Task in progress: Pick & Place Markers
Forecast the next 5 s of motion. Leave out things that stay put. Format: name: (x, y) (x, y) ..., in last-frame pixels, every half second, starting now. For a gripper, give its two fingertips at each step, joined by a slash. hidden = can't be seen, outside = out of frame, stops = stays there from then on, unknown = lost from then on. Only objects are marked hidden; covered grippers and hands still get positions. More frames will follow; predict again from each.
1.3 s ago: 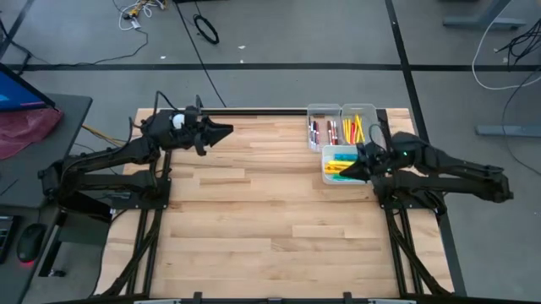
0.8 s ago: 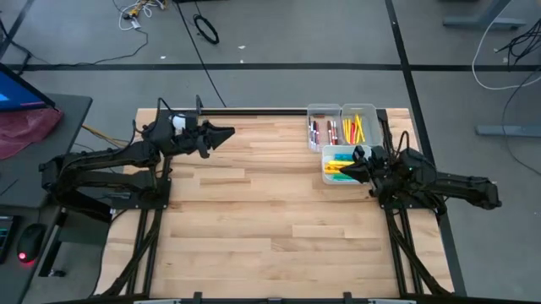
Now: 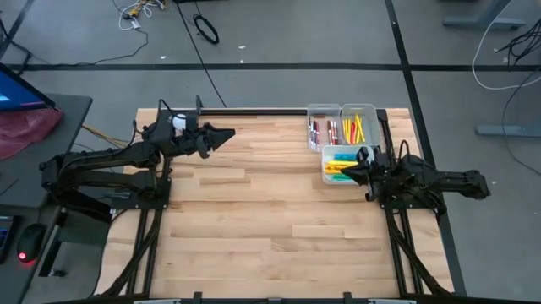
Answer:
robot's left gripper: (235, 130)/(235, 132) (236, 134)/(236, 136) (237, 134)/(236, 136) (232, 137)/(232, 140) (203, 159)/(201, 165) (195, 164)/(193, 170) (200, 169)/(199, 175) (211, 178)/(211, 184) stops

